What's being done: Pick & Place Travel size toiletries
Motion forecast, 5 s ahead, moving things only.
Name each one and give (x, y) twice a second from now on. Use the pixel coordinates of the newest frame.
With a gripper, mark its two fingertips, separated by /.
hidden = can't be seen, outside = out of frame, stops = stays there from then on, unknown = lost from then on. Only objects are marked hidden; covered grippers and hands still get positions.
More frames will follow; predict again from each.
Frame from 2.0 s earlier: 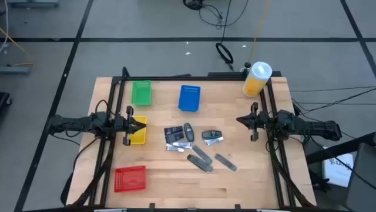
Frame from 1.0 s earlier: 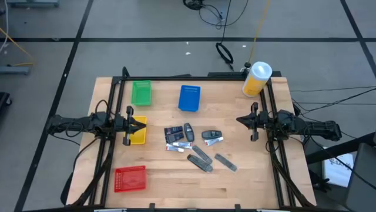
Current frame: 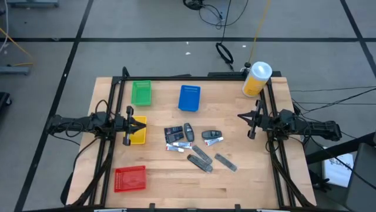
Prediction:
small black tube: (173, 130) (173, 130) (173, 130) (173, 130) hidden hidden (173, 130) (175, 128) (165, 125) (150, 129) (140, 132)
robot's left gripper: (147, 125)/(147, 126) (147, 125)/(147, 126) (142, 118)/(142, 119) (152, 118)/(152, 119) (173, 121)/(174, 122) (176, 126)/(178, 134) (175, 125)/(177, 131) (176, 126)/(177, 129) (165, 127)/(166, 128) (134, 134)/(135, 134) (135, 132)/(137, 132)
robot's right gripper: (237, 118)/(237, 117) (237, 122)/(237, 122) (228, 129)/(228, 128) (220, 123)/(220, 123) (209, 126)/(209, 126) stops

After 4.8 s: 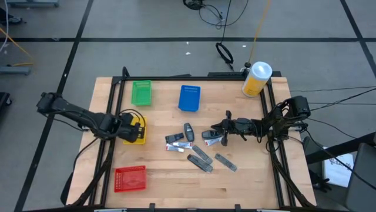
white toothpaste tube: (175, 149) (175, 149) (175, 149) (175, 149) (175, 149) (175, 148) (183, 126) hidden hidden (192, 101) hidden
robot's left gripper: (135, 131)/(137, 132) (133, 132)/(138, 133) (142, 124)/(148, 127) (175, 133)/(176, 139) (178, 145)/(178, 153) (176, 148)/(176, 152) (185, 129)/(186, 130) (193, 92)/(193, 93) (190, 96)/(191, 97) (191, 95)/(193, 97) (192, 94)/(195, 98)
robot's right gripper: (210, 126)/(210, 126) (210, 126)/(210, 126) (210, 126)/(210, 126) (210, 126)/(210, 126) (210, 126)/(210, 126) (210, 126)/(210, 126) (210, 126)/(210, 126) (210, 126)/(210, 126) (211, 127)/(211, 127) (211, 127)/(211, 127) (221, 135)/(221, 132)

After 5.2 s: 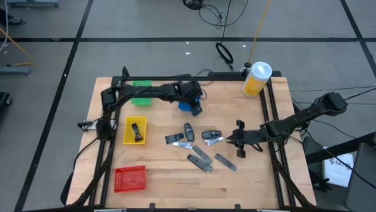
robot's left gripper: (198, 100)/(201, 105) (220, 149)/(220, 153) (221, 164)/(220, 164) (222, 164)/(222, 164) (225, 167)/(225, 167) (224, 164)/(224, 164) stops
robot's right gripper: (226, 142)/(226, 140) (233, 157)/(233, 155) (231, 164)/(232, 158) (229, 167)/(229, 160) (229, 168)/(229, 160) (228, 168)/(228, 161) (229, 170)/(228, 163) (229, 171)/(228, 163) (232, 174)/(230, 167) (228, 171)/(227, 163) (236, 172)/(236, 165)

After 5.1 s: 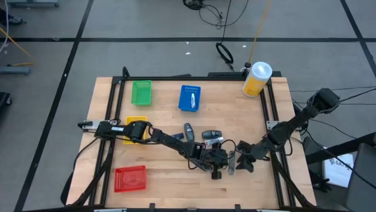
gray tube: (231, 163) (232, 162) (232, 161) (233, 160) hidden hidden hidden (201, 163) hidden hidden (130, 181)
robot's left gripper: (225, 164)/(225, 164) (225, 164)/(225, 164) (225, 164)/(225, 164) (225, 164)/(225, 164) (219, 157)/(219, 158) (220, 147)/(220, 154) (219, 153)/(219, 155) (198, 159)/(198, 159) (144, 186)/(144, 187) (125, 186)/(125, 187) (130, 183)/(130, 183)
robot's right gripper: (236, 169)/(237, 163) (230, 163)/(231, 157) (228, 165)/(229, 160) (229, 161)/(229, 161) (224, 158)/(224, 157) (221, 155)/(221, 155) (220, 156)/(220, 155) (222, 163)/(220, 156) stops

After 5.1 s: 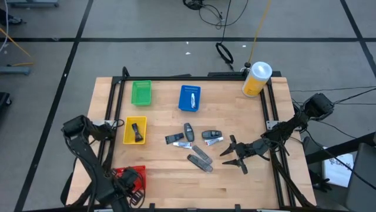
dark gray oval bottle: (189, 132) (189, 132) (189, 132) (189, 132) (189, 132) (194, 128) (198, 126) (199, 126) (192, 123) (174, 114) (160, 107)
robot's left gripper: (130, 183)/(131, 184) (124, 165)/(130, 170) (167, 148)/(171, 153) (198, 151)/(199, 159) (193, 131)/(198, 138) (188, 130)/(194, 135) (191, 128)/(198, 136) (196, 125)/(202, 133) (195, 126)/(199, 131) (170, 118)/(175, 123) (136, 96)/(143, 100)

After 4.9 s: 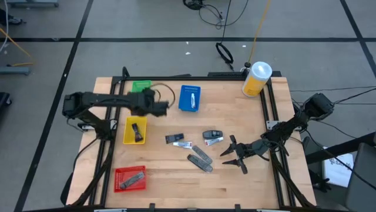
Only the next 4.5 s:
dark gray oval bottle: (160, 107) hidden hidden hidden (140, 95) stops
robot's left gripper: (140, 99)/(147, 103) (136, 94)/(143, 97) (136, 93)/(143, 96) (136, 94)/(144, 98) (136, 90)/(145, 94) (166, 107)/(172, 115) (178, 124)/(183, 133) (178, 120)/(185, 129) (181, 110)/(187, 118) (177, 93)/(184, 100)
robot's right gripper: (222, 163)/(220, 156) (222, 163)/(220, 156) (222, 163)/(220, 156) (222, 163)/(220, 156) (222, 163)/(220, 156) (222, 163)/(220, 156) (222, 163)/(220, 156) (220, 159)/(219, 152) (214, 138)/(214, 131) (213, 109)/(215, 103)

